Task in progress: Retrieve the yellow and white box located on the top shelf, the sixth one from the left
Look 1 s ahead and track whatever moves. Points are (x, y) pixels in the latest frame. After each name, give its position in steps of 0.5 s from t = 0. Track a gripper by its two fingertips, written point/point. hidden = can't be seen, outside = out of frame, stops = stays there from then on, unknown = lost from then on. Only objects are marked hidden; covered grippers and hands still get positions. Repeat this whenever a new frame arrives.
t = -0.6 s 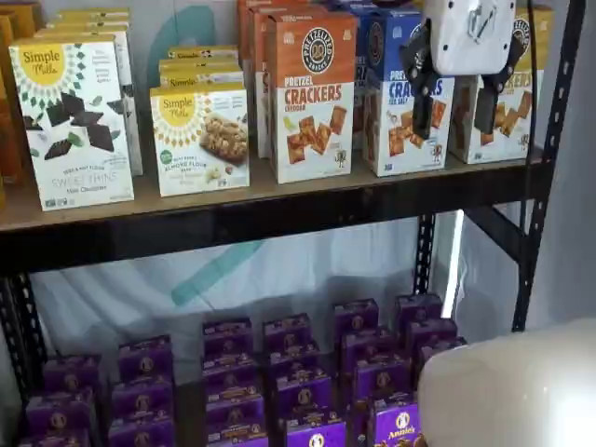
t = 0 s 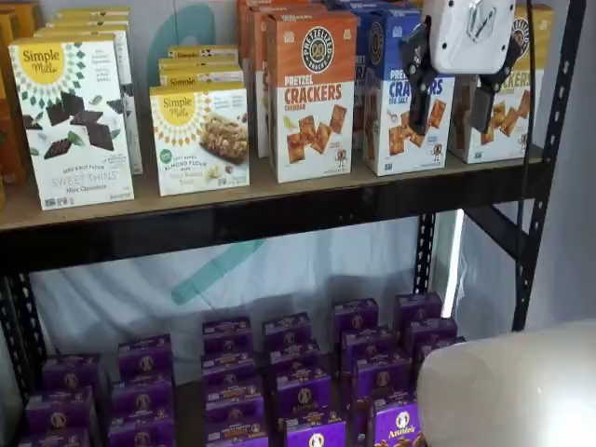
robot gripper: (418, 135)/(481, 131) (441, 123)/(497, 114) (458, 99)/(512, 86)

